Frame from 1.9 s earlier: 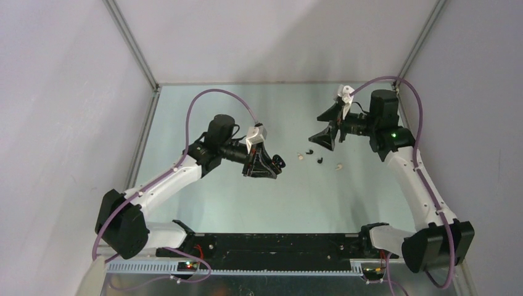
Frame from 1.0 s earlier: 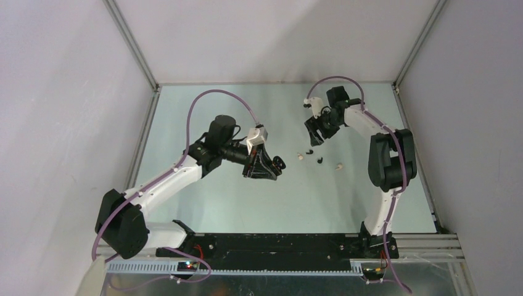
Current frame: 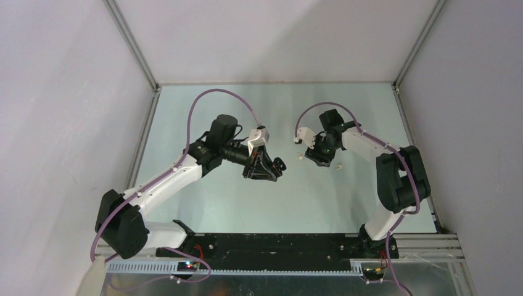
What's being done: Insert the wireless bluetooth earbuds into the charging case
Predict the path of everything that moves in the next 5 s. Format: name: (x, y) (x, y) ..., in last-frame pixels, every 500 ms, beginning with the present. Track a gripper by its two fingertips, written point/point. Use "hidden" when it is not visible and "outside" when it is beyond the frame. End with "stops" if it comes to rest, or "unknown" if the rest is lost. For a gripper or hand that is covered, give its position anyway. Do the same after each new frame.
black earbud: hidden hidden hidden hidden (312, 158) (300, 211) (323, 220) stops
robot's left gripper: (278, 174)/(278, 179) (278, 174)/(278, 179) (278, 174)/(278, 179) (278, 174)/(278, 179) (278, 177)/(277, 182) (276, 184)/(274, 189) (269, 175)/(267, 181) stops
robot's right gripper: (318, 165)/(321, 154) (317, 162)/(320, 153) (318, 162)/(320, 156) (317, 161)/(318, 158) (312, 151)/(312, 147) (298, 174)/(295, 171) (312, 180)/(312, 174) (328, 212)/(327, 203) (326, 221)/(324, 212) stops

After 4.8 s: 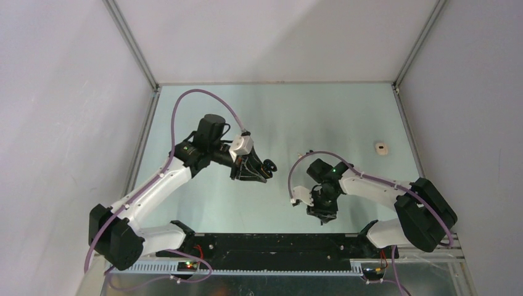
black charging case: (269, 168) (269, 166) (270, 163) (274, 152) (273, 143) (274, 146) (270, 148) hidden hidden hidden (264, 144)
black earbud: (322, 221) (322, 212) (321, 194) hidden hidden hidden hidden hidden hidden hidden hidden
robot's left gripper: (269, 174)/(267, 180) (269, 174)/(267, 180) (270, 169)/(269, 175) (275, 159)/(275, 164) (275, 146)/(276, 151) (276, 152)/(277, 157) (276, 152)/(277, 157) (272, 152)/(273, 158) stops
robot's right gripper: (324, 222)/(323, 215) (322, 219)/(322, 216) (322, 192)/(322, 189) (320, 138)/(321, 135) (295, 118)/(297, 114) (284, 113)/(286, 110) (279, 127)/(281, 124) (270, 138)/(271, 135) (266, 141)/(267, 138) stops

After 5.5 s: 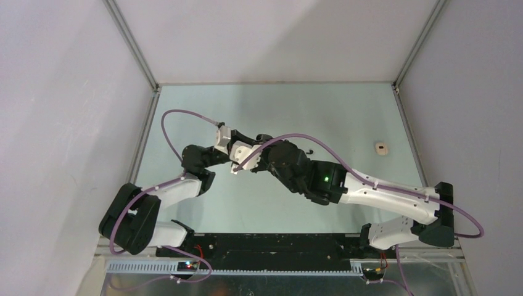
robot's right gripper: (261, 139)/(262, 136) (259, 139)/(260, 136) (259, 140)/(261, 137) (258, 143)/(261, 136) (257, 146)/(262, 132) (255, 146)/(261, 131) (252, 150)/(258, 131) (254, 161)/(257, 141) (280, 148)/(286, 124) (305, 123)/(317, 104) (312, 133)/(322, 126)

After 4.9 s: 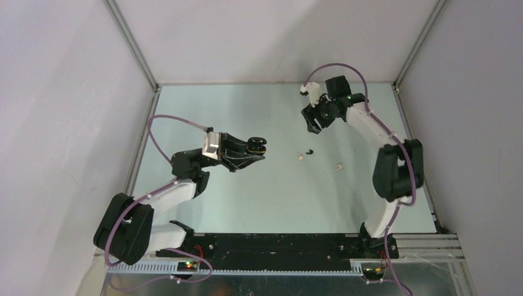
black charging case: (257, 146) (258, 147) (259, 147) (259, 148) (259, 148) (260, 147) (261, 146) (264, 145) (266, 146) stops
robot's left gripper: (264, 149)/(264, 155) (265, 150)/(265, 156) (266, 150)/(266, 157) (266, 151)/(266, 157) (266, 151)/(266, 157) (266, 151)/(267, 157) (268, 149)/(268, 155) (271, 148)/(271, 154) (272, 152)/(272, 157) stops
robot's right gripper: (309, 130)/(319, 119) (312, 143)/(320, 140) (310, 148)/(316, 146) (310, 151)/(315, 150) (310, 151)/(313, 151) (314, 144)/(316, 143) (310, 117)/(312, 114) (287, 134)/(288, 130) (277, 145)/(278, 141) (276, 149)/(276, 145) (274, 151)/(273, 148)

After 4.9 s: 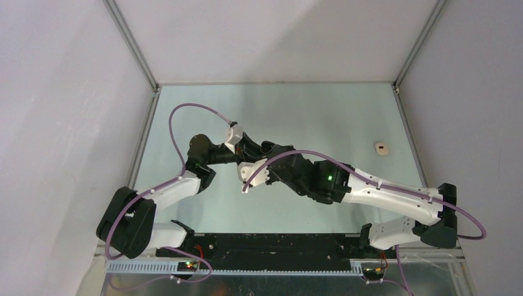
black charging case: (267, 149) (268, 150) (268, 150) (268, 150) (270, 159) (274, 171) (273, 176) (274, 176) (275, 159) (260, 132) (240, 115)
robot's left gripper: (273, 154)/(273, 160) (273, 155)/(273, 160) (273, 155)/(273, 160) (273, 155)/(273, 160) (275, 165)/(274, 170) (276, 177)/(274, 182) (276, 178)/(273, 184) (276, 178)/(274, 184) (278, 161)/(278, 166) (260, 133)/(262, 137) (242, 120)/(245, 121)
robot's right gripper: (275, 150)/(275, 146) (273, 153)/(272, 150) (272, 158)/(271, 150) (275, 155)/(275, 141) (292, 142)/(298, 126) (278, 156)/(282, 141) (277, 172)/(278, 157) (284, 181)/(282, 165) (291, 150)/(301, 128) (306, 131)/(324, 110) (306, 131)/(325, 110)

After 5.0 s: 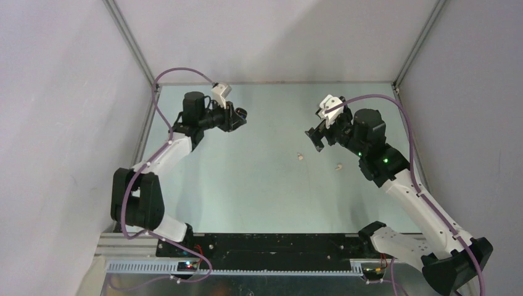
black charging case: (240, 114) (232, 123) (229, 134) (225, 143) (224, 145) stops
robot's left gripper: (242, 119)/(246, 120) (231, 127)/(235, 128) (230, 140)/(234, 140) (227, 148)/(230, 147) (227, 151)/(230, 149) (222, 152)/(229, 148) (217, 151)/(231, 144) (207, 153)/(223, 146) (192, 131)/(211, 126) (183, 108)/(205, 112) (194, 120)/(213, 131)
robot's right gripper: (306, 131)/(325, 110) (306, 131)/(325, 110) (304, 132)/(323, 111) (304, 132)/(322, 112) (304, 132)/(323, 111) (304, 132)/(323, 111) (305, 131)/(323, 111) (306, 131)/(324, 110) (306, 130)/(326, 110) (358, 112)/(385, 100) (387, 137)/(412, 131)

